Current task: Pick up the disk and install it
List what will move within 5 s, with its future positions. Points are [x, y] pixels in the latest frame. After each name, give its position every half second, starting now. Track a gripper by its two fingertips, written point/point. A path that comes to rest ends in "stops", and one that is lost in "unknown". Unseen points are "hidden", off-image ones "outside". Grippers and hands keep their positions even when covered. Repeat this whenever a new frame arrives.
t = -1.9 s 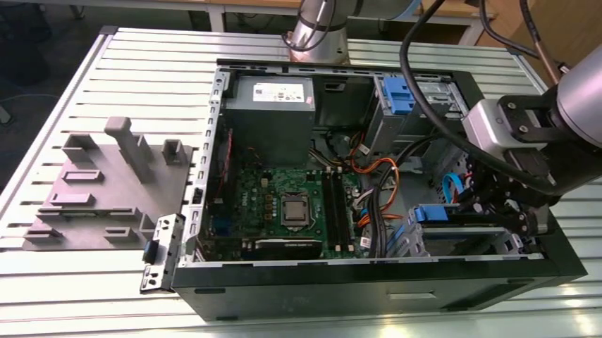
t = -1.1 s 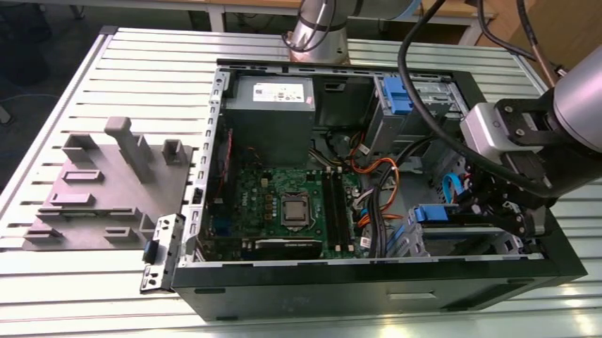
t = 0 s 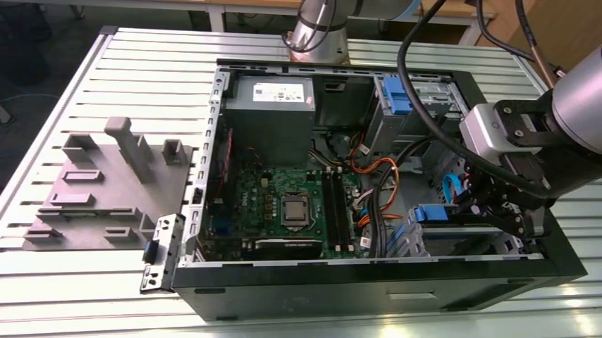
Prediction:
orange and black power cable: [463, 184] [464, 183] [465, 183] [466, 182] [467, 181] [469, 180] [472, 179] stops
gripper: [470, 205]/[472, 210] [470, 205]/[472, 211] [469, 202]/[473, 213] [472, 199]/[476, 209] [475, 195]/[479, 206] [482, 195]/[486, 206] [487, 195]/[491, 205] stops

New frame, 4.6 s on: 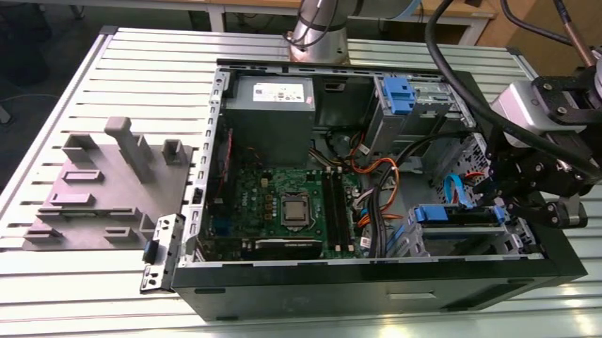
gripper: [489, 192]/[494, 203] [491, 192]/[495, 202] [497, 190]/[501, 201] [494, 184]/[498, 195] [491, 179]/[495, 190] stops

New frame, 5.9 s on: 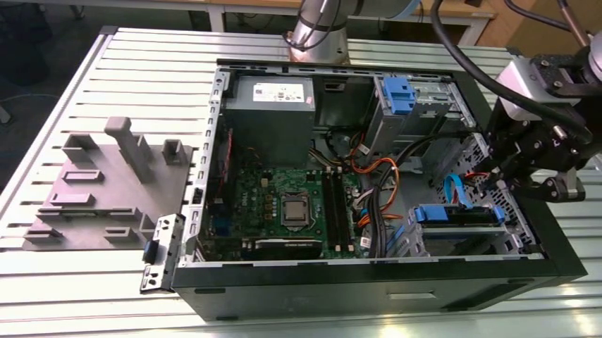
gripper: [489, 171]/[495, 187] [493, 171]/[499, 186] [496, 170]/[503, 185] [495, 169]/[502, 184] [493, 165]/[500, 180] [493, 163]/[500, 178] [496, 163]/[503, 178] [500, 164]/[507, 179] [501, 166]/[508, 180] stops

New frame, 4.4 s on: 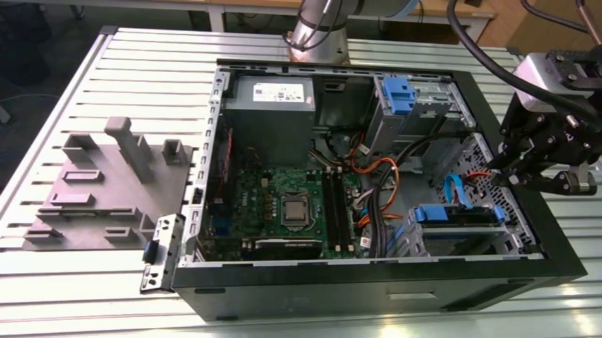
gripper: [502, 167]/[509, 182] [504, 169]/[510, 184] [504, 171]/[510, 186] [504, 174]/[510, 189] [502, 176]/[508, 191] [499, 177]/[504, 192] [489, 178]/[495, 193] [488, 178]/[493, 193] [489, 180]/[492, 190] stops

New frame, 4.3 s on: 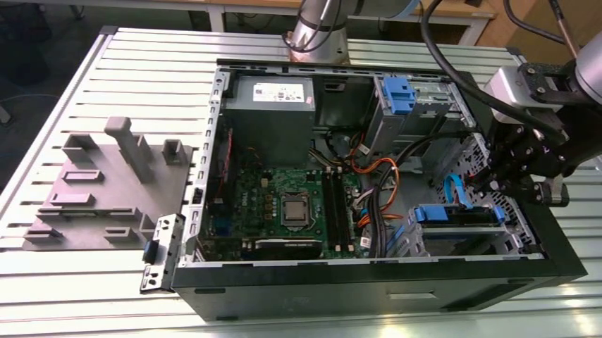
gripper: [489, 183]/[491, 188] [489, 183]/[491, 188] [487, 185]/[489, 190] [487, 186]/[489, 191] [487, 189]/[489, 194] [487, 192]/[489, 197] stops

